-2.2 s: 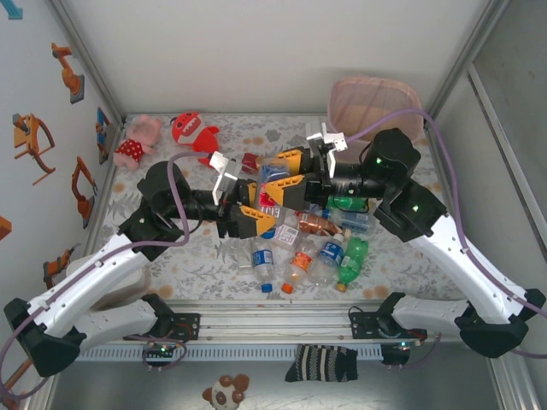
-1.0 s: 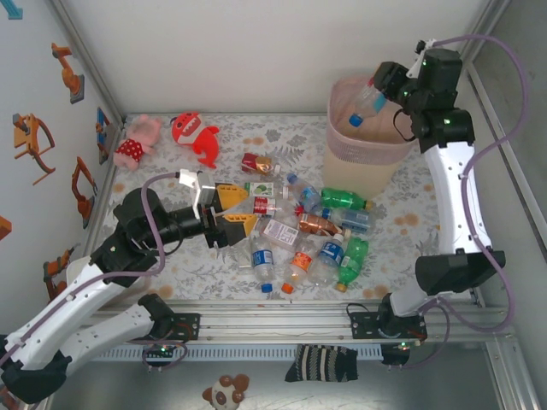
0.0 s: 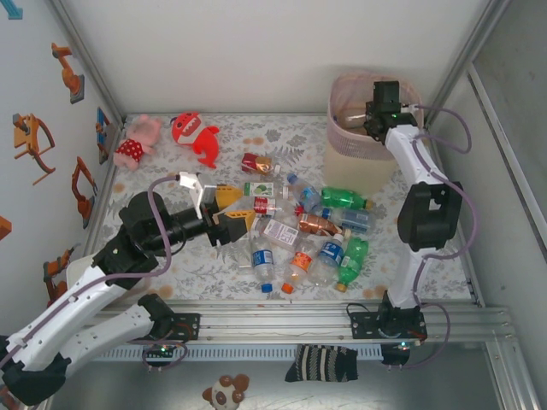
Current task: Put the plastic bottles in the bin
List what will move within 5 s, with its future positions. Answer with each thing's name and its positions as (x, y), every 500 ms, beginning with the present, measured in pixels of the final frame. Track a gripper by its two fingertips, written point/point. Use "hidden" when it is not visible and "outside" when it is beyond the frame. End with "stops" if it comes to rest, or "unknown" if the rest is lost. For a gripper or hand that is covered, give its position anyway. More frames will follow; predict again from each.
clear bottle with lime label: (244, 244) (244, 244) (244, 244) (244, 244) (244, 244) (244, 244) (244, 243) (245, 234) (245, 226) (255, 211) (285, 190)
robot's left gripper: (242, 193)/(253, 214) (227, 191)/(241, 211) (227, 193)/(244, 209) (227, 194)/(248, 203) (222, 215)/(244, 217) (229, 245)/(249, 245) (235, 257)/(252, 258) (232, 268)/(247, 270) (229, 267)/(242, 269) (242, 231)/(254, 236) (283, 196)/(289, 206)
robot's right gripper: (374, 110)/(375, 125) (374, 106)/(374, 130) (387, 82)/(388, 110) (385, 92)/(400, 111) (390, 130)/(409, 146) (387, 144)/(406, 160) (387, 146)/(406, 161) (386, 149)/(405, 164) (383, 150)/(401, 164) (353, 150)/(367, 156) (324, 134)/(333, 128)

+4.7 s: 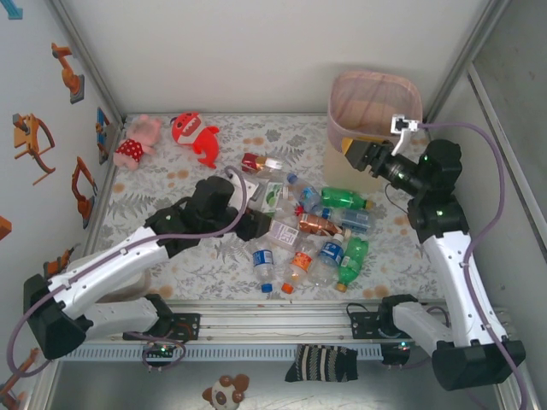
clear bottle with lime label: (273, 194) (294, 188) (299, 194) (302, 179) (345, 123) (371, 101) (362, 101) (356, 113) (358, 127) (364, 133) (365, 133)
robot's left gripper: (261, 213)/(270, 220) (291, 202)/(295, 213) (294, 211)/(295, 224) (288, 199)/(293, 223) (269, 186)/(281, 208) (265, 182)/(279, 203) (260, 181)/(275, 201) (255, 180)/(271, 199) (252, 180)/(268, 199) (250, 180)/(268, 196) (241, 170)/(261, 177)
robot's right gripper: (343, 141)/(355, 140) (314, 143)/(320, 131) (297, 167)/(299, 154) (301, 157)/(305, 149) (358, 89)/(368, 91) (390, 71)/(400, 77) (381, 80)/(388, 89) (368, 98)/(375, 106) (373, 82)/(388, 97) (389, 63)/(407, 77) (400, 73)/(421, 86)

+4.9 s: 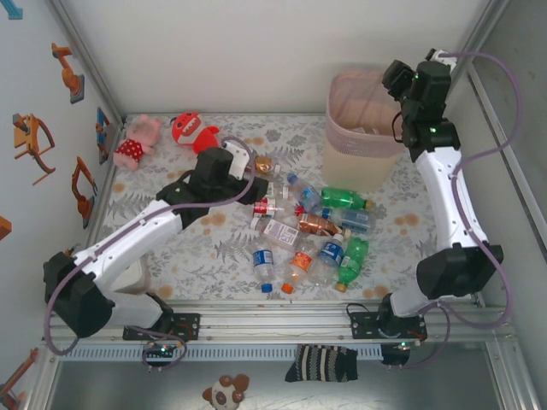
bottle with red and gold label: (260, 165) (260, 165) (260, 165) (260, 165) (260, 164) (257, 153) (255, 126) (263, 123) (269, 134) (272, 142) (274, 149)
robot's left gripper: (245, 173)/(264, 182) (229, 163)/(250, 158) (237, 159)/(251, 143) (246, 172)/(255, 153) (245, 173)/(251, 157) (246, 168)/(250, 153) (236, 125)/(242, 111) (250, 106)/(256, 106) (263, 120)/(265, 136) (269, 131)/(270, 150) (268, 130)/(270, 150)
robot's right gripper: (397, 67)/(417, 80) (407, 84)/(429, 97) (409, 95)/(433, 106) (414, 97)/(439, 108) (415, 105)/(441, 115) (417, 104)/(443, 115) (378, 113)/(401, 116) (340, 123)/(355, 113) (299, 164)/(306, 144) (287, 179)/(289, 159) (283, 182)/(284, 170)

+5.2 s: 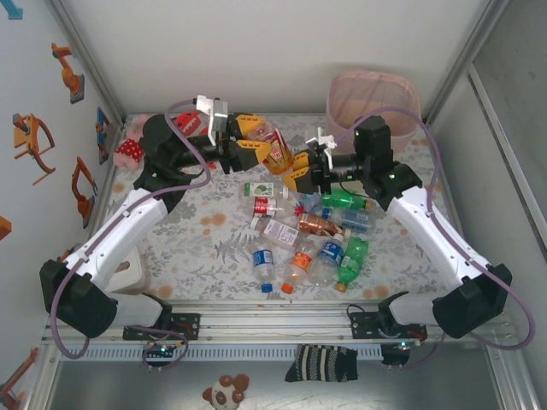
bottle with red and gold label: (274, 149) (277, 141) (338, 102) (383, 85) (390, 99) (389, 120) (386, 132) stops
robot's left gripper: (268, 129)/(270, 149) (260, 123)/(267, 148) (245, 123)/(258, 145) (240, 125)/(255, 144) (242, 132)/(257, 148) (240, 138)/(256, 150) (233, 141)/(251, 146) (228, 174)/(246, 169) (233, 189)/(248, 172) (239, 199)/(248, 177) (246, 204)/(250, 183)
robot's right gripper: (283, 179)/(283, 171) (284, 174)/(285, 166) (328, 119)/(335, 117) (379, 111)/(388, 114) (384, 130)/(392, 131) (382, 130)/(398, 132) (384, 122)/(402, 124) (389, 115)/(408, 118) (391, 120)/(411, 123) (395, 125)/(415, 128) (400, 126)/(420, 129)

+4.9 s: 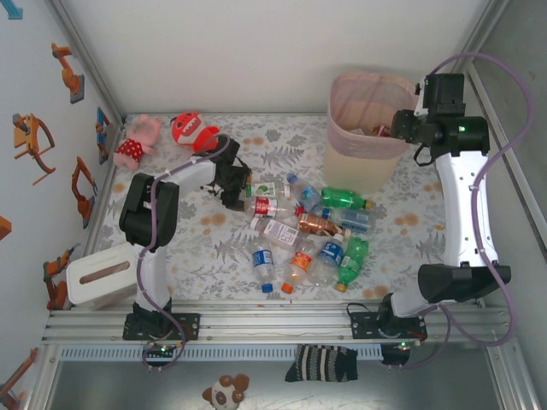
clear bottle with lime label: (265, 190) (265, 188) (260, 180) (252, 154) (247, 122) (256, 126) (256, 129) (256, 130) (294, 113) (333, 96) (372, 79)
robot's left gripper: (245, 205)/(251, 183) (246, 199)/(249, 181) (243, 192)/(245, 174) (231, 159)/(236, 140) (221, 112)/(232, 104) (230, 108)/(240, 111) (237, 112)/(246, 120) (238, 115)/(247, 122) (236, 115)/(246, 122) (229, 120)/(242, 128) (223, 119)/(238, 129)
robot's right gripper: (400, 125)/(420, 128) (399, 126)/(419, 129) (400, 126)/(421, 129) (393, 120)/(413, 122) (347, 124)/(361, 118) (298, 142)/(309, 123) (258, 133)/(271, 110) (246, 136)/(257, 118) (247, 135)/(254, 122) (297, 101)/(307, 94) (358, 71)/(370, 69)

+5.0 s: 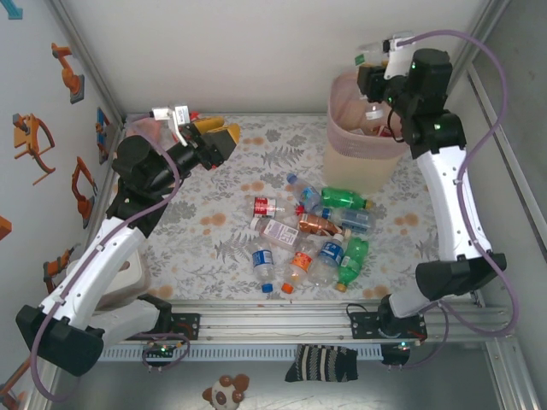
clear bottle with lime label: (372, 79) (361, 103) (354, 123) (354, 133) stops
clear bottle with red label and red cap: (273, 208) (273, 208) (273, 208) (273, 208) (273, 208) (273, 208) (273, 208) (274, 207) (274, 206) (274, 205) (266, 195)
robot's left gripper: (223, 120)/(238, 129) (215, 126)/(232, 133) (200, 135)/(222, 138) (200, 151)/(224, 148) (197, 159)/(219, 153) (211, 173)/(230, 166) (229, 198)/(255, 195) (236, 208)/(257, 193) (252, 216)/(267, 196) (255, 212)/(266, 193) (252, 204)/(259, 189)
robot's right gripper: (362, 68)/(374, 67) (355, 95)/(365, 97) (344, 123)/(353, 126) (342, 122)/(358, 130) (355, 111)/(374, 119) (368, 101)/(388, 109) (378, 109)/(400, 117) (380, 114)/(402, 122) (381, 116)/(404, 123) (385, 119)/(408, 126) (385, 119)/(408, 126)

